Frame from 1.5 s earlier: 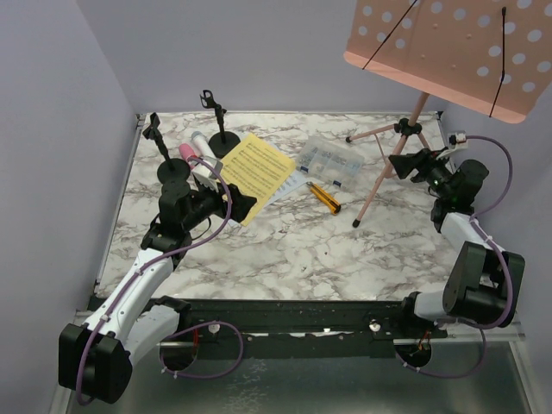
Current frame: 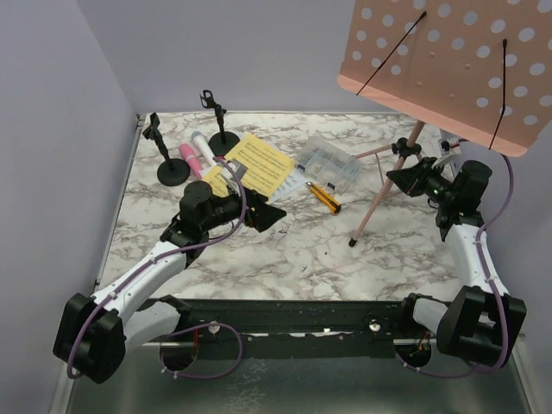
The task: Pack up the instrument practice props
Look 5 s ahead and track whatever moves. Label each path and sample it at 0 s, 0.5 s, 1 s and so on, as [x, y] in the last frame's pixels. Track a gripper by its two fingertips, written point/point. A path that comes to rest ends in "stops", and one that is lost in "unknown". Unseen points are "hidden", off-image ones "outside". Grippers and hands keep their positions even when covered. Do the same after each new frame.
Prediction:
pink perforated music stand: [446, 76] [445, 85] stops
robot's left gripper: [269, 198]/[285, 211] [328, 187]/[341, 190] [372, 177]/[376, 169] [382, 167]/[384, 158] [392, 166]/[393, 162] [396, 161]/[396, 160] [396, 161]/[396, 158] [384, 181]/[387, 161] [357, 179]/[373, 196] [368, 166]/[371, 195] [382, 144]/[384, 168]
robot's right gripper: [388, 173]/[390, 173] [386, 188]/[387, 187] [376, 200]/[391, 197] [376, 203]/[394, 196] [379, 202]/[397, 195] [380, 201]/[400, 194] [382, 200]/[402, 193] [384, 199]/[404, 193] stops

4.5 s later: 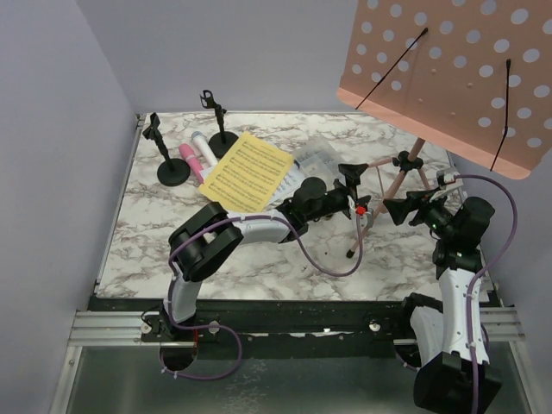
robot's left gripper: [368, 167]/[370, 196] [381, 144]/[384, 168] [389, 156]/[390, 163] [398, 158]/[398, 164] [398, 159]/[398, 163] [395, 159]/[396, 162] [388, 155]/[388, 158] [383, 147]/[383, 149] stops

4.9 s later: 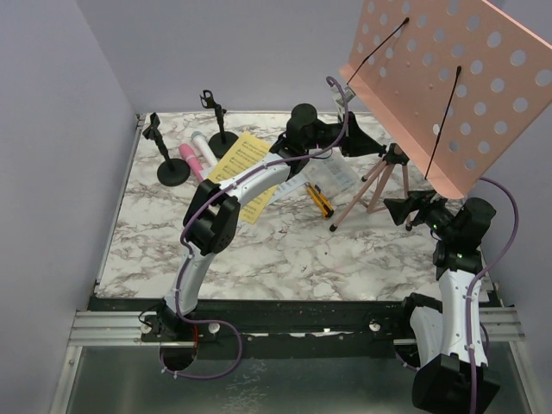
robot's left gripper: [381, 147]/[381, 148] [380, 146]/[380, 146] [374, 144]/[377, 140] [345, 155]/[356, 157] [339, 158]/[351, 189] [355, 145]/[359, 145] [366, 147]/[370, 141] [375, 154]/[379, 148] [381, 147]/[383, 144] [385, 144]/[385, 144] [377, 154]/[379, 145]

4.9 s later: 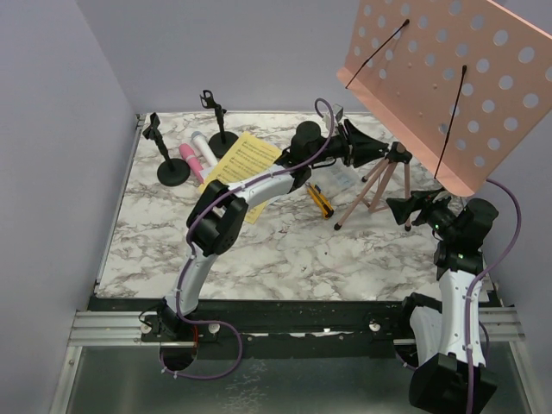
robot's left gripper: [381, 151]/[383, 144] [347, 163]/[355, 154] [334, 157]/[343, 171] [332, 157]/[344, 184] [341, 154]/[350, 186] [353, 139]/[360, 172] [369, 145]/[371, 168] [376, 142]/[377, 160] [383, 143]/[383, 157] [384, 146]/[384, 154] [385, 148]/[385, 149]

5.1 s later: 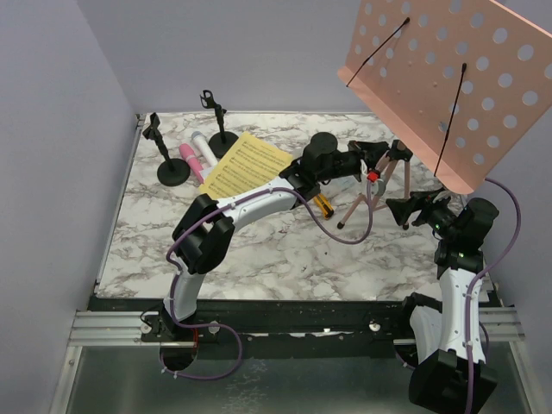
robot's left gripper: [386, 148]/[386, 148] [380, 146]/[381, 148] [380, 139]/[383, 154] [367, 130]/[373, 146] [355, 149]/[361, 166] [351, 182]/[355, 200] [365, 180]/[372, 194] [373, 180]/[375, 183] [375, 180]/[375, 181] [377, 179]/[377, 180] [382, 175]/[383, 175]
robot's right gripper: [388, 199]/[410, 192] [388, 199]/[410, 192] [388, 199]/[410, 192] [388, 200]/[410, 193] [387, 201]/[409, 193] [384, 205]/[406, 190] [384, 202]/[405, 186] [386, 199]/[406, 184] [391, 187]/[412, 171] [389, 185]/[404, 171] [390, 178]/[403, 164]

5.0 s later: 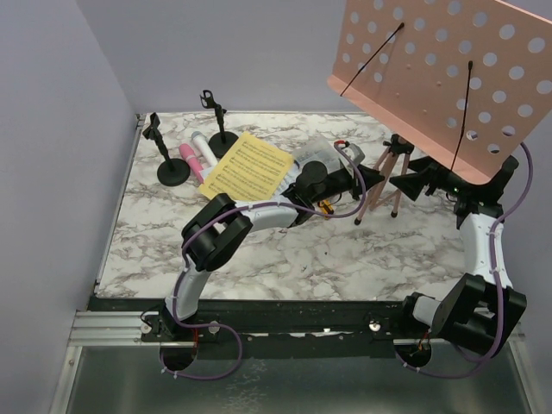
pink perforated music stand: [442, 87] [448, 79] [448, 78] [448, 79] [446, 87] [444, 92] [446, 97] [447, 104] [448, 105] stops
robot's left gripper: [383, 175]/[383, 175] [387, 171]/[387, 171] [389, 170]/[389, 170] [388, 171]/[388, 172] [388, 176]/[388, 176] [388, 179]/[388, 179] [388, 181]/[389, 182] [384, 189]/[389, 197] [380, 195]/[387, 209] [369, 176]/[382, 195] [381, 154]/[395, 175]
robot's right gripper: [390, 178]/[403, 164] [393, 168]/[405, 157] [384, 165]/[398, 156] [381, 163]/[393, 155] [377, 169]/[393, 156] [377, 174]/[393, 160] [378, 173]/[392, 162] [377, 180]/[389, 169] stops

